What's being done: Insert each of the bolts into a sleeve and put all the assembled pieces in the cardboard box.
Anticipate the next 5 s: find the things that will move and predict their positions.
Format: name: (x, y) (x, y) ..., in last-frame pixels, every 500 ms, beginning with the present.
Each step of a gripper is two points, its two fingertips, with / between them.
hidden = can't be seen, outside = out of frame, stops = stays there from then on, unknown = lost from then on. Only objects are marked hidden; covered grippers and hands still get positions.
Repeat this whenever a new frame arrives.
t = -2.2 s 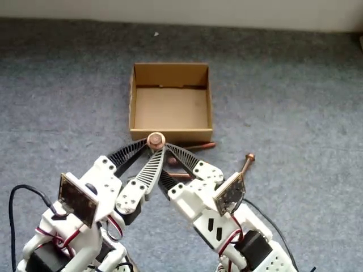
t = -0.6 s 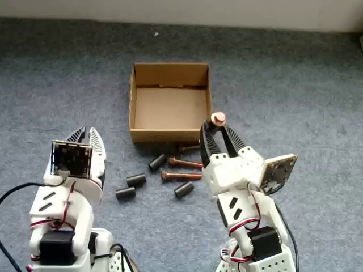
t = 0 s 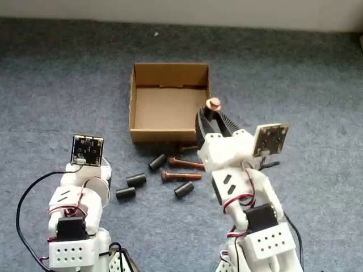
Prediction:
copper bolt: (212, 110) (196, 80) (190, 99) (189, 104) stops
black sleeve: (210, 113) (195, 83) (190, 101) (188, 102) (188, 104) (189, 107) (190, 110) stops
right gripper: (202, 108)/(219, 112) (187, 78)/(202, 80) (182, 100)/(197, 100) (182, 101)/(201, 95) (183, 120)/(200, 108) (184, 149)/(195, 133) (186, 178)/(190, 159) (185, 194)/(180, 174) (184, 196)/(175, 179) (181, 194)/(170, 178) (182, 195)/(172, 179)

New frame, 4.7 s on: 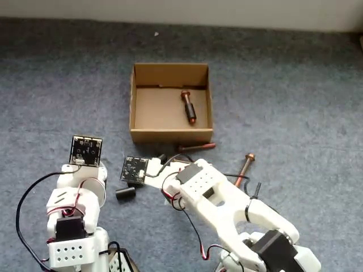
black sleeve: hidden hidden hidden hidden hidden hidden hidden hidden (234, 168) (259, 164) (301, 158)
left gripper: (88, 160)/(96, 161) (88, 160)/(96, 161) (88, 160)/(96, 161) (88, 160)/(96, 161) (88, 160)/(96, 161) (88, 160)/(96, 161) (88, 160)/(96, 161) (90, 160)/(97, 161) (95, 159)/(104, 161) (115, 154)/(128, 160) (145, 147)/(163, 159)
right gripper: (179, 191)/(168, 176) (185, 197)/(175, 181) (182, 194)/(172, 179) (185, 196)/(176, 181) (187, 197)/(180, 184) (187, 196)/(181, 184) (192, 192)/(188, 181) (206, 178)/(212, 170) (220, 170)/(232, 167) (251, 161)/(265, 164) (293, 151)/(305, 160)

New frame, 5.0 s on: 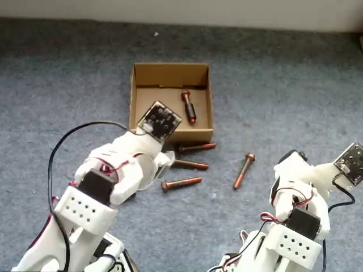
black sleeve: (301, 158) (308, 159) (308, 159) (308, 159) (308, 159) (308, 159) (308, 159) (308, 159) (292, 156) (250, 154) (208, 152)
copper bolt: (244, 171) (244, 171) (244, 171) (245, 170) (246, 169) hidden hidden hidden hidden hidden (145, 146)
left gripper: (145, 147)/(163, 159) (195, 147)/(212, 161) (224, 156)/(240, 168) (234, 160)/(247, 169) (240, 163)/(250, 169) (232, 148)/(241, 155) (216, 121)/(226, 127) (205, 116)/(216, 123) (179, 130)/(190, 138) (159, 135)/(171, 142) (143, 136)/(155, 142)
right gripper: (293, 151)/(305, 160) (301, 152)/(313, 163) (301, 152)/(313, 163) (301, 152)/(313, 163) (301, 152)/(313, 163) (301, 152)/(313, 163) (301, 152)/(313, 163) (301, 152)/(313, 163) (285, 149)/(297, 159) (241, 149)/(256, 154) (199, 150)/(215, 150)

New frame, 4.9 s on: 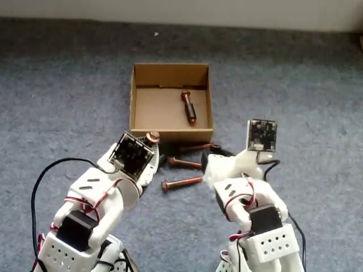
black sleeve: (215, 152) (181, 154) (182, 152) (169, 154) (158, 155) hidden hidden hidden hidden (158, 157) (169, 153)
copper bolt: (147, 147) (136, 142) (130, 123) (143, 130) (154, 135) (154, 135) (151, 135) (154, 141) (156, 147) (158, 152) (169, 149)
left gripper: (146, 138)/(158, 143) (133, 131)/(146, 136) (124, 118)/(139, 121) (136, 126)/(153, 130) (146, 132)/(163, 137) (146, 132)/(163, 137) (143, 131)/(160, 136) (144, 135)/(162, 142) (144, 139)/(164, 149) (138, 143)/(162, 156) (105, 148)/(130, 158)
right gripper: (206, 149)/(222, 150) (172, 152)/(188, 150) (172, 151)/(189, 146) (161, 155)/(175, 147) (151, 159)/(164, 149) (149, 163)/(162, 151) (147, 161)/(160, 149) (148, 160)/(162, 148) (150, 158)/(164, 147) (151, 157)/(166, 145) (160, 150)/(175, 139)

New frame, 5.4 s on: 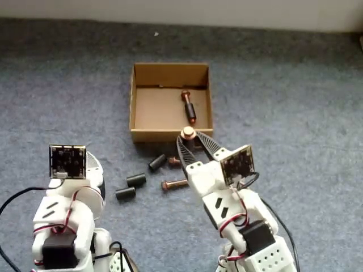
black sleeve: (189, 143) (193, 99) (197, 95) hidden hidden hidden hidden (200, 110) stops
copper bolt: (188, 138) (193, 96) (197, 94) hidden hidden hidden hidden (200, 113) stops
black sleeve: (158, 163) (158, 163) (158, 163) (158, 163) (158, 163) (157, 163) (156, 162) (156, 162) (157, 163) (160, 167) (163, 172)
left gripper: (80, 151)/(88, 152) (74, 160)/(82, 159) stops
right gripper: (179, 137)/(196, 131) (184, 95)/(201, 94) (188, 94)/(203, 92) (188, 95)/(205, 93) (188, 97)/(207, 93) (180, 111)/(200, 106) (166, 134)/(186, 128) (153, 156)/(172, 149) (148, 167)/(167, 159) (152, 170)/(169, 164) (154, 172)/(172, 169)

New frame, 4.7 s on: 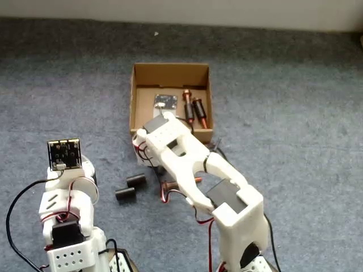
copper bolt: (181, 183) (183, 190) (183, 190) (183, 190) (183, 190) (183, 190) (183, 190) (183, 190) (183, 190) hidden (189, 171)
black sleeve: (162, 169) (164, 173) (200, 168) (225, 153) (238, 154) (255, 153) (276, 151) (284, 153) stops
left gripper: (73, 160)/(82, 159) (75, 160)/(83, 159) (76, 160)/(85, 159) (78, 160)/(87, 159) (100, 155)/(114, 159) (128, 158)/(146, 166) (168, 173)/(185, 184) (185, 179)/(199, 192) (191, 179)/(202, 189) (198, 175)/(206, 184) (191, 160)/(200, 167)
right gripper: (153, 171)/(171, 166) (155, 173)/(172, 172) (192, 167)/(208, 165) (217, 154)/(232, 154) (230, 153)/(245, 156) (247, 151)/(261, 157) (268, 147)/(281, 155) (276, 148)/(289, 158) stops

